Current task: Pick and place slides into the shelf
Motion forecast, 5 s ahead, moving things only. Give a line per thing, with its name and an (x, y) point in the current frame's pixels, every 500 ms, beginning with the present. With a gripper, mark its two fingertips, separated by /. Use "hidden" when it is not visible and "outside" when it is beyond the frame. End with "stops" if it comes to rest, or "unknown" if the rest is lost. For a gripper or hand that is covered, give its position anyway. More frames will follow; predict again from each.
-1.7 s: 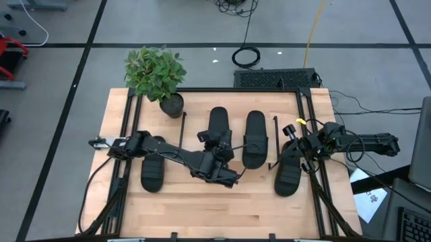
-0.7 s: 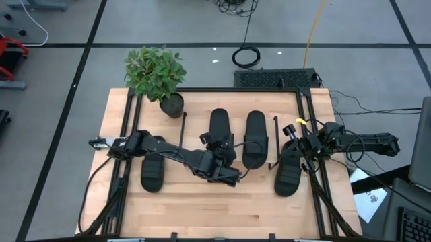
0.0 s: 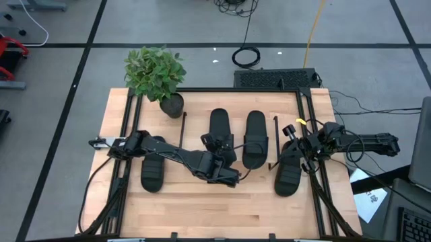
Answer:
robot's left gripper: (221, 141)/(224, 150) (221, 140)/(223, 149) (222, 141)/(224, 151) (213, 144)/(213, 150) (192, 128)/(193, 130) (198, 126)/(198, 129) (199, 125)/(199, 128) (177, 117)/(177, 117) (170, 130)/(170, 130) (169, 125)/(169, 125) (169, 123)/(169, 123)
robot's right gripper: (281, 156)/(281, 156) (281, 156)/(281, 156) (281, 156)/(281, 156) (281, 156)/(281, 156) (281, 155)/(281, 155) (281, 155)/(281, 155) (281, 155)/(281, 155) (281, 155)/(281, 155) (286, 161)/(286, 161) (302, 178)/(302, 178) (298, 184)/(298, 184)

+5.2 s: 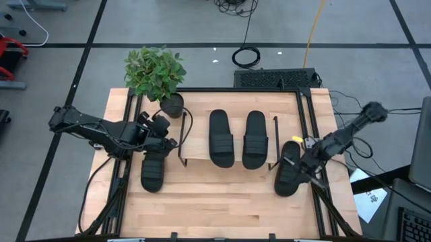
robot's left gripper: (169, 123)/(169, 123) (169, 121)/(169, 122) (169, 121)/(169, 122) (169, 122)/(170, 122) (169, 122)/(170, 122) (169, 121)/(170, 122) (161, 116)/(161, 116) (166, 131)/(166, 131) (172, 144)/(172, 144) stops
robot's right gripper: (289, 188)/(289, 188) (277, 182)/(277, 182) (275, 169)/(275, 169) (275, 161)/(275, 161) (275, 159)/(275, 159) (274, 160)/(274, 160) (282, 168)/(282, 168) (288, 172)/(288, 172) (293, 162)/(293, 162) (309, 146)/(309, 146) (312, 147)/(311, 144)

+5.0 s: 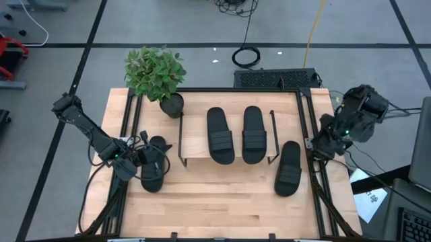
robot's right gripper: (312, 146)/(312, 144) (305, 156)/(304, 147) (298, 164)/(298, 156) (289, 174)/(290, 164) (286, 195)/(286, 186) (289, 192)/(289, 188) (298, 186)/(298, 185) (286, 195)/(286, 195) (267, 193)/(267, 192) (284, 181)/(284, 181) (287, 187)/(288, 184)

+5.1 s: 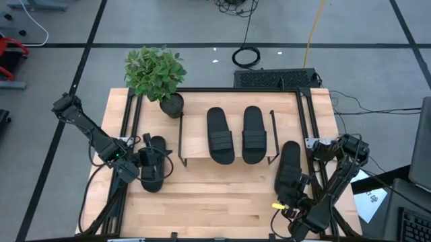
black slide sandal: (289, 169) (289, 169) (288, 163) (289, 163) (288, 167) (288, 167) (288, 167) (288, 166) (288, 168) (279, 175) (263, 186)
robot's right gripper: (286, 189)/(289, 183) (289, 187)/(293, 179) (289, 174)/(293, 168) (291, 175)/(291, 175) (286, 191)/(286, 191) (290, 182)/(290, 182) (285, 187)/(289, 177) (288, 178)/(293, 168) (289, 173)/(289, 172) (283, 190)/(283, 190) (268, 209)/(268, 209)

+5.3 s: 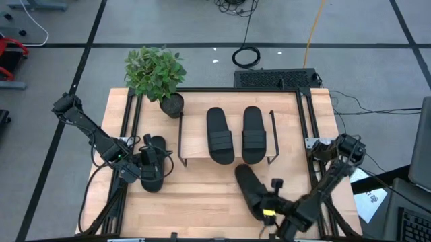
black slide sandal: (253, 192) (250, 174) (247, 166) (246, 172) stops
robot's left gripper: (173, 151)/(173, 152) (173, 151)/(173, 152) (173, 152)/(174, 153) (173, 153)/(174, 154) (174, 153)/(174, 154) (173, 152)/(174, 153) (173, 151)/(173, 153) (173, 151)/(173, 153) (172, 146)/(173, 147) (179, 144)/(179, 145) (179, 144)/(179, 144)
robot's right gripper: (258, 197)/(258, 197) (249, 170)/(249, 170) (246, 175)/(247, 172) (246, 191)/(247, 179) (255, 183)/(256, 173) (282, 134)/(282, 133) (283, 134)/(283, 134) (281, 133)/(281, 133) (281, 136)/(281, 136) (276, 140)/(276, 140) (271, 148)/(271, 148)

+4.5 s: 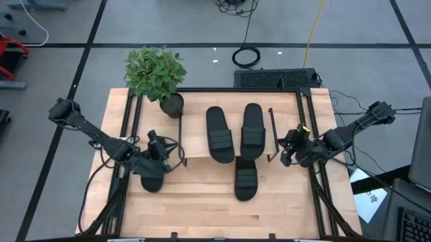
black slide sandal: (246, 173) (246, 173) (246, 173) (246, 173) (246, 173) (246, 173) (246, 173) (246, 173) (246, 171) (246, 166) (246, 159)
robot's left gripper: (179, 144)/(179, 145) (179, 144)/(179, 144) (176, 140)/(177, 141) (174, 144)/(174, 145) (173, 151)/(173, 152) stops
robot's right gripper: (276, 140)/(276, 140) (271, 148)/(271, 148) (275, 146)/(275, 146) (280, 156)/(280, 156) (280, 172)/(280, 172) (280, 198)/(280, 198) (270, 207)/(270, 207) (255, 211)/(255, 211) (246, 207)/(246, 207) (241, 193)/(241, 193) (240, 185)/(240, 185)

